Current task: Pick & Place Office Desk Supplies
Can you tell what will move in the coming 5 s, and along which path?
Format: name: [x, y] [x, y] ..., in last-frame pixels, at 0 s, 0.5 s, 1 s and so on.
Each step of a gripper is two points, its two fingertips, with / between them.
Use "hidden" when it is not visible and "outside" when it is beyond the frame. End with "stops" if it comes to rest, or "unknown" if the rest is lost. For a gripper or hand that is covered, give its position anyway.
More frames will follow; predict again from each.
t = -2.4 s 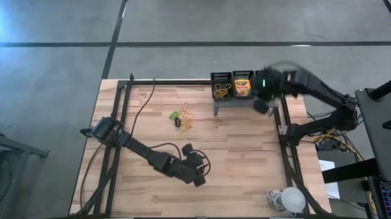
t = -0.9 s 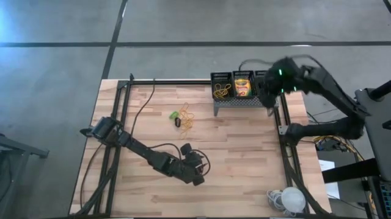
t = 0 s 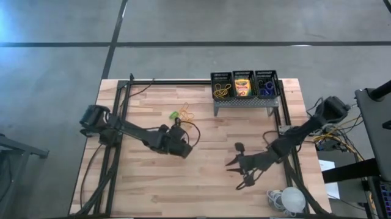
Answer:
yellow rubber band: [186, 125] [186, 125] [186, 125] [188, 127] [190, 131] [209, 114] [219, 85] hidden hidden [219, 91] [219, 91]
robot's left gripper: [180, 135]/[184, 139] [180, 133]/[183, 135] [181, 131]/[183, 133] [183, 133]/[183, 133] [193, 136]/[193, 136] [212, 118]/[212, 118] [220, 74]/[220, 74] [221, 74]/[221, 74] [214, 74]/[218, 78] [185, 95]/[189, 99] [180, 126]/[184, 129]

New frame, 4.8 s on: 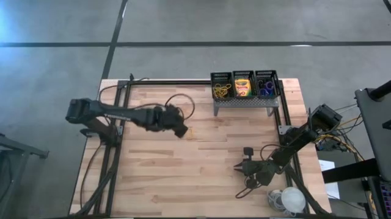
black hair tie: hidden hidden hidden hidden [196, 136] [209, 149] [215, 158] [217, 160] [217, 160] [217, 153] [216, 127]
robot's left gripper: [174, 116]/[178, 119] [176, 123]/[181, 126] [176, 122]/[181, 125] [178, 124]/[178, 125] [191, 135]/[191, 135] [206, 152]/[206, 152] [213, 162]/[213, 162] [213, 163]/[213, 163] [214, 163]/[214, 163] [212, 161]/[213, 165] [208, 157]/[210, 165]
robot's right gripper: [234, 169]/[234, 167] [234, 169]/[234, 167] [234, 169]/[234, 167] [234, 169]/[234, 167] [234, 169]/[234, 167] [231, 166]/[231, 163] [225, 165]/[224, 156] [220, 165]/[218, 157] [217, 164]/[216, 159] [219, 159]/[219, 158] [221, 114]/[221, 114]

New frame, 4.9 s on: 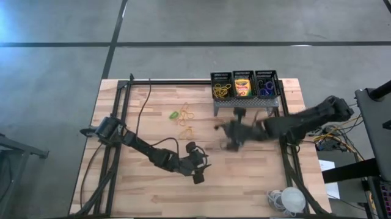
black hair tie: [216, 127] hidden hidden [218, 90] stops
yellow rubber band: [186, 133] [186, 133] [186, 133] [186, 133] [186, 133] [186, 133] [187, 133] [192, 133] [208, 124] [219, 86] [219, 87]
robot's left gripper: [209, 156]/[211, 165] [208, 157]/[210, 164] [207, 157]/[209, 164] [207, 156]/[209, 163] [185, 138]/[190, 143] [178, 133]/[183, 137] [177, 132]/[182, 135] [186, 135]/[186, 136] [209, 124]/[209, 124] [216, 77]/[216, 77] [218, 83]/[219, 84]
robot's right gripper: [221, 128]/[221, 128] [222, 81]/[222, 81] [225, 84]/[226, 81] [225, 93]/[228, 87] [223, 140]/[223, 136] [230, 167]/[229, 163] [227, 169]/[226, 166] [226, 171]/[225, 168] [233, 172]/[232, 170] stops

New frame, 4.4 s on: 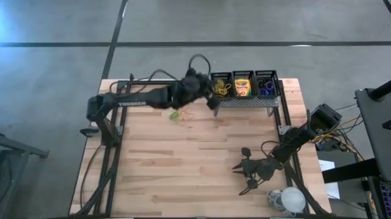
green hair tie: [174, 115] [174, 115] [174, 115] [174, 115] hidden hidden [172, 113] hidden hidden hidden [201, 141]
yellow rubber band: [186, 114] [186, 114] [186, 114] [186, 114] [186, 114] [186, 114] [181, 114] hidden hidden hidden [166, 130]
robot's left gripper: [216, 82]/[216, 82] [218, 82]/[219, 82] [217, 79]/[222, 84] [199, 86]/[204, 92] [164, 103]/[168, 108] [169, 114]/[174, 118] [167, 112]/[167, 113] [161, 128]/[161, 128] [138, 122]/[138, 123] [169, 121]/[170, 122] [189, 128]/[190, 128]

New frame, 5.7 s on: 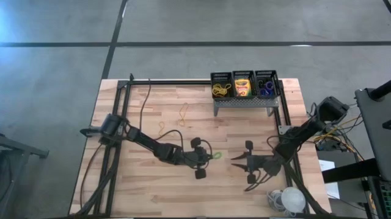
green hair tie: [216, 156] [217, 159] [219, 160] [229, 150] [238, 139] hidden hidden hidden [263, 89] stops
robot's left gripper: [212, 157]/[212, 157] [214, 162]/[214, 163] [214, 162]/[214, 163] [214, 160]/[214, 165] [213, 158]/[215, 167] [213, 158]/[214, 166] [213, 158]/[214, 166] [212, 158]/[213, 166] [207, 150]/[210, 157] [181, 134]/[186, 138] [177, 117]/[185, 121]
robot's right gripper: [231, 163]/[231, 160] [224, 162]/[223, 155] [218, 164]/[217, 160] [224, 163]/[224, 163] [237, 144]/[237, 144] [260, 91]/[260, 90] [266, 86]/[268, 85] [268, 91]/[272, 86] [242, 120]/[243, 114] [230, 164]/[229, 160] [226, 171]/[225, 167]

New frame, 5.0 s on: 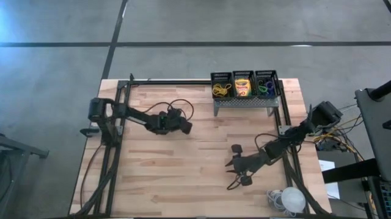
yellow rubber band: [183, 114] [183, 114] [198, 115] [216, 116] [219, 109] [220, 100] [220, 91] stops
robot's left gripper: [177, 117]/[185, 121] [181, 118]/[183, 119] [188, 129]/[188, 129] [213, 126]/[213, 126] [226, 86]/[227, 86] [221, 85]/[222, 87] [215, 82]/[220, 88] [177, 106]/[180, 111] [161, 131]/[166, 135] [159, 131]/[165, 134] [170, 128]/[170, 128]

